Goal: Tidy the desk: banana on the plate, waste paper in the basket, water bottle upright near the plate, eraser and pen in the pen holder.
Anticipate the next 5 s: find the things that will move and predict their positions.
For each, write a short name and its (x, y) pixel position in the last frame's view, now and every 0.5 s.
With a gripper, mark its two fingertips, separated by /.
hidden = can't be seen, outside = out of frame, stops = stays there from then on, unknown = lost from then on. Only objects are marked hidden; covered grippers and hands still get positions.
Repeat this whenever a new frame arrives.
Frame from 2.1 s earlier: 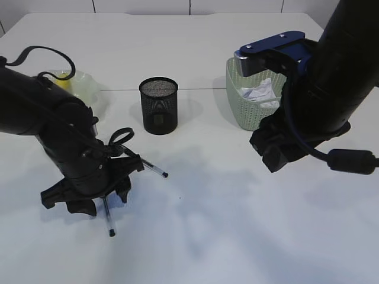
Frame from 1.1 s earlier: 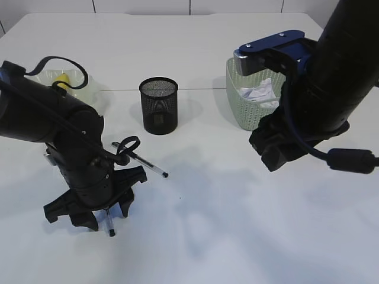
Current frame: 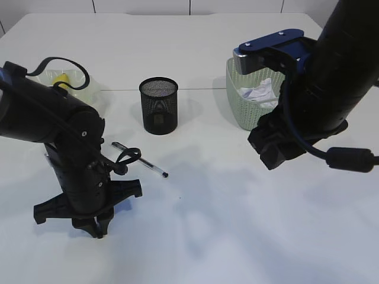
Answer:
clear pen with black grip: (100, 209) (100, 201) (100, 190) (103, 163) (107, 133) (109, 103) (95, 84) (88, 72) (98, 59) (99, 49) (99, 41)
robot's left gripper: (109, 237)/(112, 236) (108, 234)/(111, 234) (107, 218)/(109, 217) (107, 194)/(110, 194) (106, 173)/(109, 173) (109, 141)/(112, 141) (90, 144)/(93, 144) (92, 136)/(95, 136) (105, 117)/(108, 117) (108, 108)/(111, 108) (110, 102)/(113, 102)
robot's right gripper: (269, 163)/(292, 149) (268, 162)/(292, 148) (268, 162)/(292, 148) (270, 163)/(293, 149) (272, 166)/(296, 152) (290, 171)/(312, 155) (293, 173)/(313, 155) (280, 173)/(301, 156) (190, 104)/(213, 94) (135, 49)/(160, 45) (100, 14)/(127, 19)

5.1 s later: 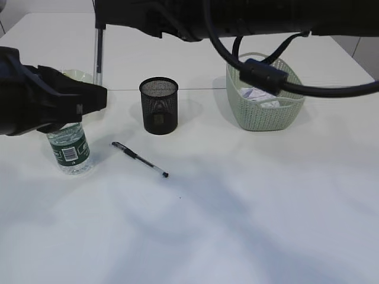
clear pen with black grip: (99, 40) (102, 31) (119, 36) (120, 36) (120, 36) (121, 37) (121, 37) (127, 37) (150, 38) (171, 40) (163, 51)
robot's left gripper: (111, 101)/(113, 101) (117, 88)/(119, 88) (132, 92)/(134, 92) (132, 92)/(134, 92) (132, 91)/(135, 91) (122, 83)/(150, 86) (89, 101)/(122, 107) (2, 141)/(26, 138) outside outside outside
robot's right gripper: (98, 10)/(125, 16) outside/(124, 5) outside/(121, 1) outside outside outside outside outside outside (159, 17)/(162, 16) (156, 39)/(159, 38)

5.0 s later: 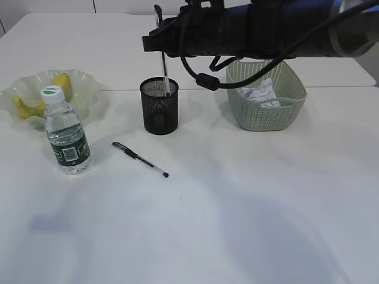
clear pen with black grip: (163, 51) (173, 44) (163, 50) (162, 68) (156, 88) (154, 96) stops
robot's right gripper: (156, 39)/(159, 38) (161, 30)/(163, 30) (155, 37)/(157, 36) (156, 54)/(158, 54) (153, 56)/(161, 53) (154, 30)/(164, 28) (160, 39)/(171, 37) (180, 85)/(191, 82) (162, 118)/(173, 112) (155, 138)/(166, 132) (157, 156)/(167, 150)

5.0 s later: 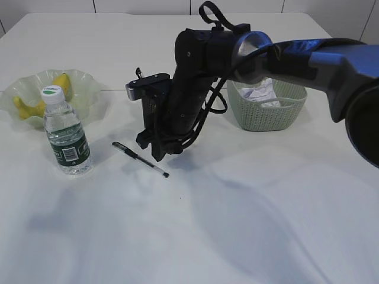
clear pen with black grip: (140, 159) (140, 159) (140, 159) (140, 159) (140, 159) (140, 159) (140, 159) (142, 158) (144, 158) (143, 156) (140, 147)
robot's right gripper: (157, 155)/(167, 150) (151, 163)/(161, 156) (154, 164)/(164, 157) (155, 168)/(165, 161) (155, 168)/(165, 161) (155, 169)/(165, 162) (155, 173)/(165, 167) (159, 175)/(164, 171) (161, 174)/(162, 173) (161, 172)/(163, 171) (158, 170)/(160, 169)

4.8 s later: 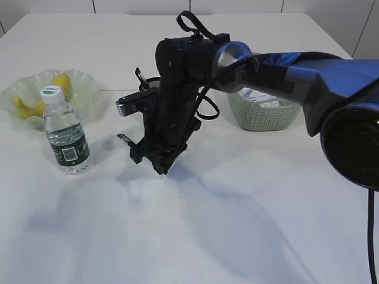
clear pen with black grip: (142, 154) (138, 137) (147, 130) (175, 133) (190, 98) (175, 79) (160, 58) (152, 43) stops
robot's left gripper: outside outside outside outside outside (64, 71)/(90, 63) (75, 45)/(106, 23) (82, 24)/outside (128, 31)/outside (151, 42)/(163, 9) (158, 25)/(162, 16)
robot's right gripper: (160, 168)/(162, 167) (156, 158)/(157, 157) (162, 146)/(163, 145) (202, 154)/(204, 153) (224, 130)/(226, 129) (207, 115)/(209, 113) (198, 103)/(200, 102) (182, 86)/(184, 85) stops

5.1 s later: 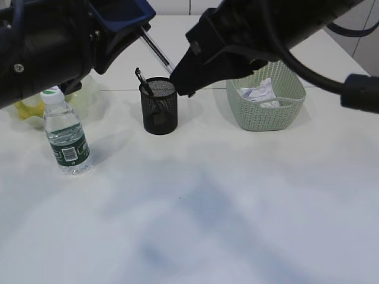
clear pen with black grip: (149, 41) (151, 43) (155, 48) (153, 52) (134, 54) (137, 53) (131, 48) (144, 48) (148, 50) (154, 55) (158, 58)
robot's left gripper: (160, 22)/(162, 16) (165, 20)/(166, 16) (170, 23)/(172, 19) (172, 25)/(173, 22) (150, 51)/(152, 50) (156, 47)/(158, 47) (148, 44)/(150, 45) (159, 43)/(161, 43) (162, 44)/(163, 44) (166, 54)/(168, 55) (169, 52)/(171, 52)
robot's right gripper: (179, 85)/(181, 84) (180, 88)/(182, 87) (179, 93)/(186, 89) (187, 98)/(204, 88) (261, 107)/(277, 93) (264, 108)/(280, 93) stops

